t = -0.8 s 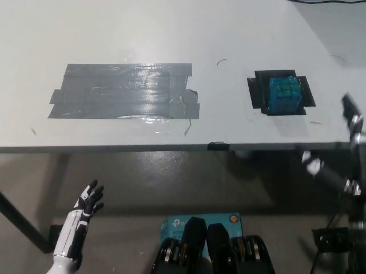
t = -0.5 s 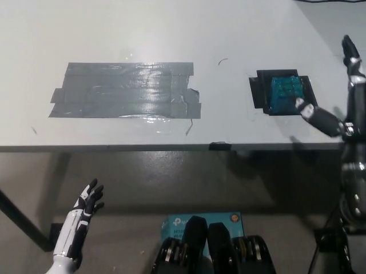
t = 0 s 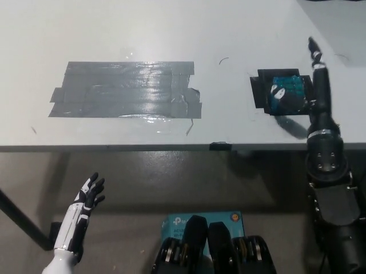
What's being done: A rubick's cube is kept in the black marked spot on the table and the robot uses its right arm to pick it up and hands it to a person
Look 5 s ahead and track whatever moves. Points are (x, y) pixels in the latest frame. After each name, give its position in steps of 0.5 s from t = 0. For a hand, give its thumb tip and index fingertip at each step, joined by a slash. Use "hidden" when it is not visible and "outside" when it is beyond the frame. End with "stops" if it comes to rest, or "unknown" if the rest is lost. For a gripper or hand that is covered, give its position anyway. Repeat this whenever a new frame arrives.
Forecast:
teal Rubik's cube: (287, 95) (287, 95) (286, 90) (284, 87) (282, 88) (293, 87) (310, 61) (320, 42) hidden (240, 5) (235, 10)
left robot hand: (103, 187)/(97, 173) (103, 186)/(97, 172) (104, 184)/(97, 170) (104, 181)/(98, 167) (105, 177)/(99, 163) (105, 179)/(99, 165) (105, 180)/(100, 166) (106, 178)/(101, 164) (107, 180)/(102, 160) (108, 182)/(103, 160) (112, 183)/(105, 160)
right robot hand: (274, 85)/(311, 37) (266, 101)/(300, 62) (268, 91)/(298, 62) (269, 83)/(296, 63) (267, 83)/(293, 69) (280, 81)/(305, 62) (296, 54)/(330, 27) (305, 33)/(347, 1) outside (224, 6)/(252, 0) (215, 17)/(246, 0)
human hand: outside outside outside outside outside outside outside outside (186, 17)/(205, 56) (199, 6)/(214, 42) (213, 14)/(215, 45)

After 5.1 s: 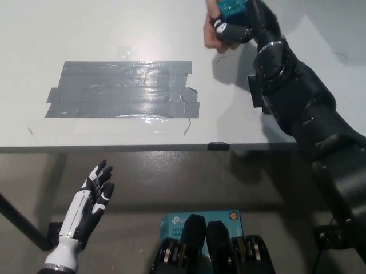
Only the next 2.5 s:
right robot hand: (212, 20)/(245, 0) (216, 6)/(256, 0) (230, 30)/(274, 0) (261, 105)/(303, 44) (294, 163)/(341, 97) (288, 181)/(329, 122)

